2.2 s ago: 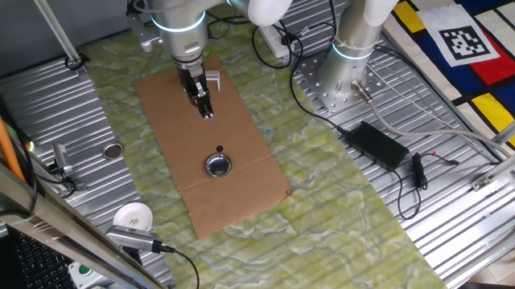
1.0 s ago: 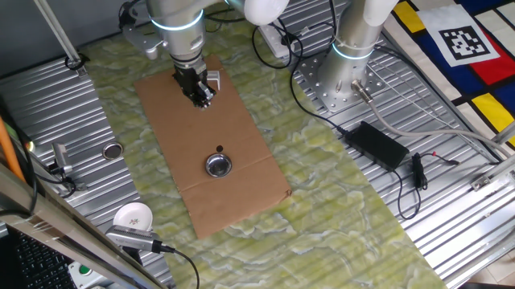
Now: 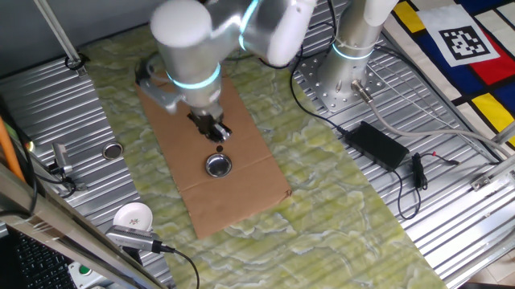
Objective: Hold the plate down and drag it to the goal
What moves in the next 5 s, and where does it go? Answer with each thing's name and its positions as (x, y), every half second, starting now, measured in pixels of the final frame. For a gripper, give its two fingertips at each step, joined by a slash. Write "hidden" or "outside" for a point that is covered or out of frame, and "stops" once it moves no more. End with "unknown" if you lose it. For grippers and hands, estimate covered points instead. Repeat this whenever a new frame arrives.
gripper: (214, 140)/(214, 140) (215, 150)/(215, 150) (217, 154)/(217, 154) (217, 156)/(217, 156) (215, 150)/(215, 150) (215, 148)/(215, 148) (215, 148)/(215, 148) (215, 149)/(215, 149) (213, 155)/(213, 155) (213, 159)/(213, 159) (214, 160)/(214, 160)

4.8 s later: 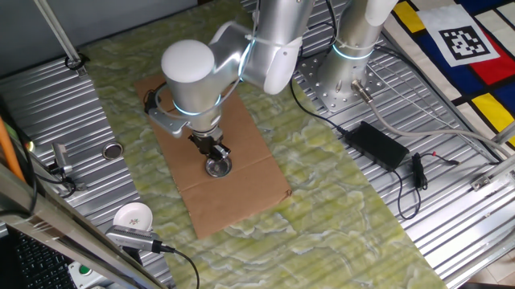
small round metal plate: (218, 165) (218, 165) (218, 165) (218, 165) (218, 163) (218, 161) (218, 159) (216, 155) (215, 152) (214, 149) (213, 145)
gripper: (213, 160)/(213, 160) (215, 160)/(215, 160) (215, 161)/(215, 161) (216, 160)/(216, 160) (217, 159)/(217, 159) (218, 157)/(218, 157) (216, 154)/(216, 154) (214, 150)/(214, 150) (212, 146)/(212, 146) (211, 144)/(211, 144) (210, 141)/(210, 141)

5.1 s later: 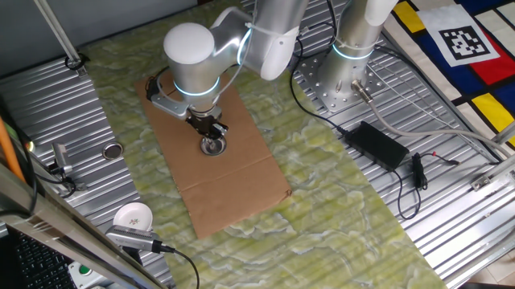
small round metal plate: (212, 144) (212, 142) (211, 140) (209, 136) (209, 132) (208, 128) (207, 124) (206, 121) (206, 117) (206, 113) (206, 110)
gripper: (210, 140)/(210, 140) (209, 138)/(209, 138) (209, 135)/(209, 135) (208, 130)/(208, 130) (207, 127)/(207, 127) (206, 123)/(206, 123) (206, 120)/(206, 120) (206, 116)/(206, 116) (206, 112)/(206, 112) (207, 108)/(207, 108) (207, 106)/(207, 106)

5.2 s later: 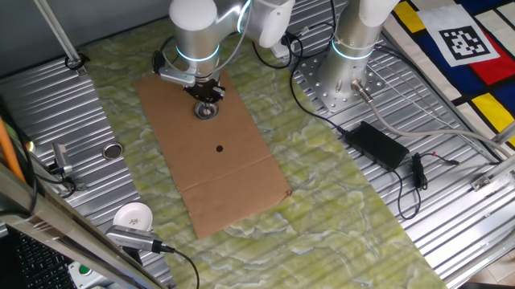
gripper: (207, 105)/(207, 105) (205, 103)/(205, 103) (205, 100)/(205, 100) (204, 98)/(204, 98) stops

